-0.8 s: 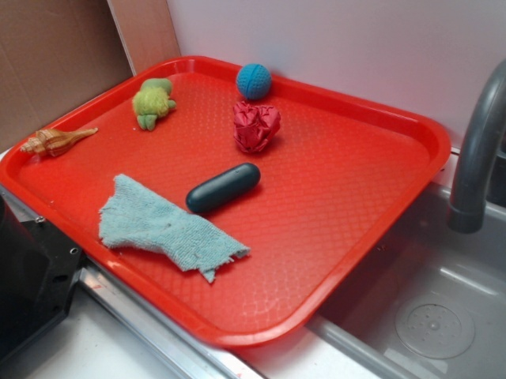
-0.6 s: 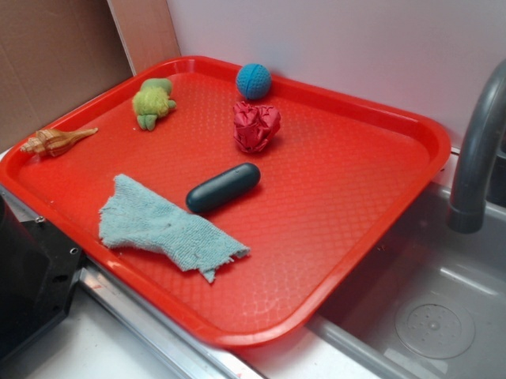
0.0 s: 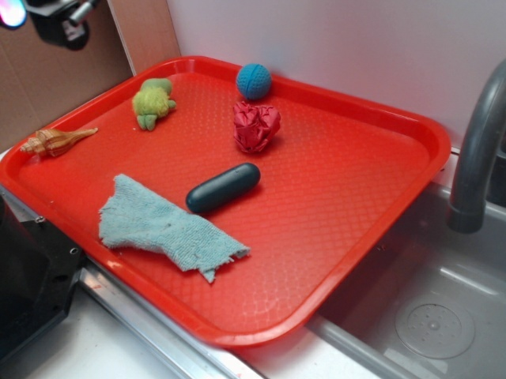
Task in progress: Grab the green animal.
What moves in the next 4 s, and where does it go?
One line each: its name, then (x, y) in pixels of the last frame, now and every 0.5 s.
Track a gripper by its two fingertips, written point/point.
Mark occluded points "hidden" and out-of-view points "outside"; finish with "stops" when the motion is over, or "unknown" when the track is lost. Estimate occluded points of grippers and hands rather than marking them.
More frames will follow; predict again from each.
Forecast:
robot's right gripper: (16, 24)/(67, 41) (78, 43)/(129, 43) (81, 42)/(131, 42) (128, 73)/(175, 73) (138, 99)/(182, 103) (149, 103)/(184, 109) (138, 50)/(170, 55) outside outside

